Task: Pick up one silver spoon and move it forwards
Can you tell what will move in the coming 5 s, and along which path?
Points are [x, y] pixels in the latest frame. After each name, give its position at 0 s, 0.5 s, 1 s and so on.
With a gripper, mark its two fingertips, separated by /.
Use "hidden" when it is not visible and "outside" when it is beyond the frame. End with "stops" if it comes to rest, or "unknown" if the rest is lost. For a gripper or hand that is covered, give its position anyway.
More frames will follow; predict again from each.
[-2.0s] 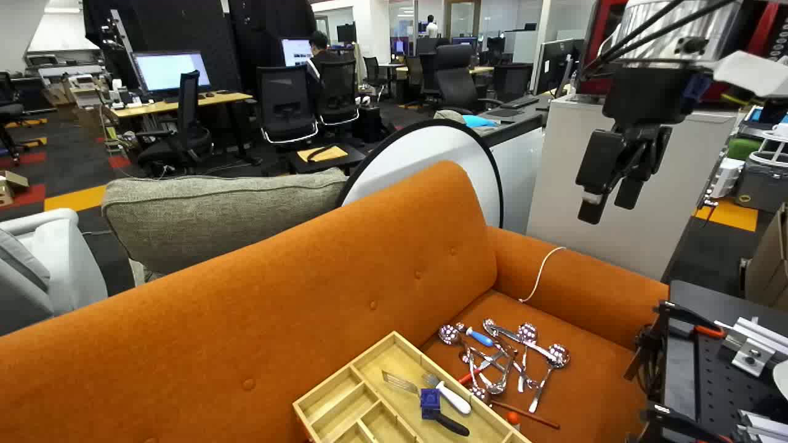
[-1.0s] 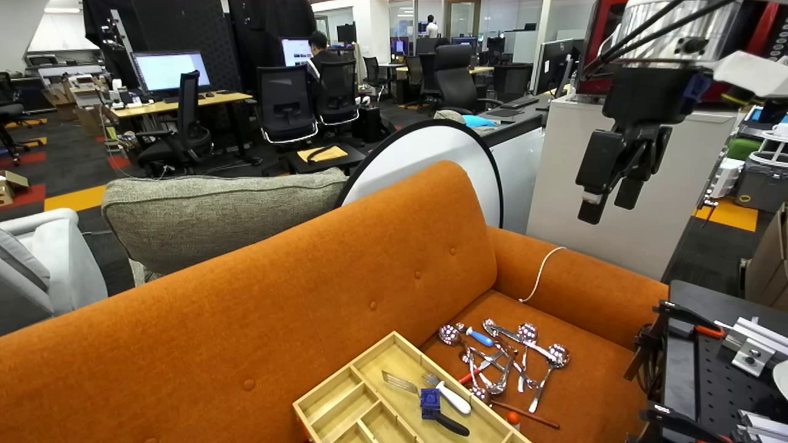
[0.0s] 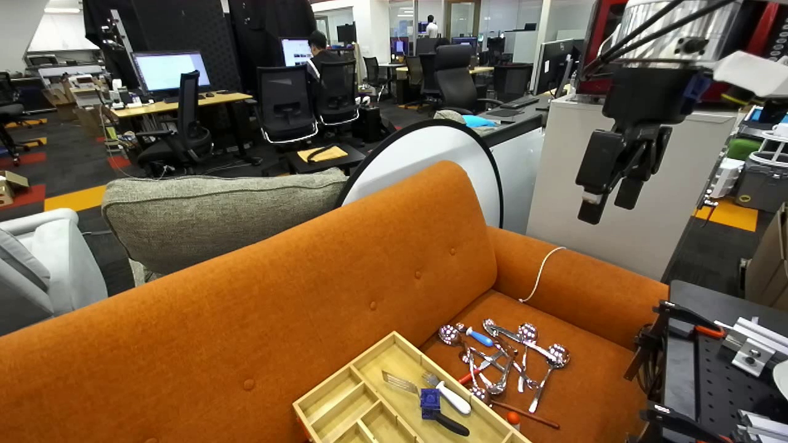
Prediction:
gripper: [618, 204]/[587, 218] [618, 204]/[587, 218] [618, 204]/[587, 218] [611, 213]/[578, 226] [587, 230]/[548, 242] [585, 230]/[546, 242] [574, 259]/[526, 263] [567, 303]/[519, 304] [563, 303]/[515, 304] [567, 320]/[520, 319] [561, 341]/[517, 337]

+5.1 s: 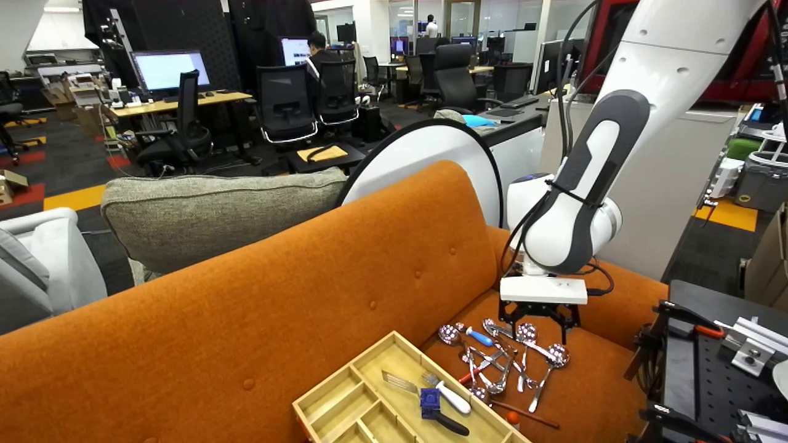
gripper: [560, 340]/[516, 336] [560, 339]/[516, 335] [544, 349]/[502, 343] [537, 377]/[501, 368] [529, 379]/[496, 369] [525, 381]/[493, 370] [522, 390]/[493, 376] [517, 391]/[492, 378] [504, 384]/[494, 378] [502, 382]/[499, 381] [513, 379]/[510, 378]

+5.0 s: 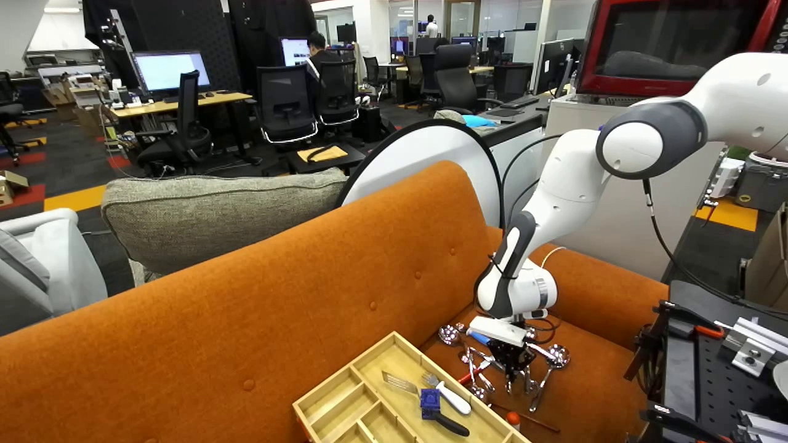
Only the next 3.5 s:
silver spoon: [512, 374] [505, 356] [501, 367] [516, 383] [531, 399] [541, 410] stops
gripper: [513, 379]/[510, 378] [507, 357]/[504, 356] [503, 366]/[499, 365] [520, 372]/[516, 373] [537, 394]/[534, 396] [545, 408]/[541, 410] [549, 404]/[536, 409] [549, 384]/[519, 393]

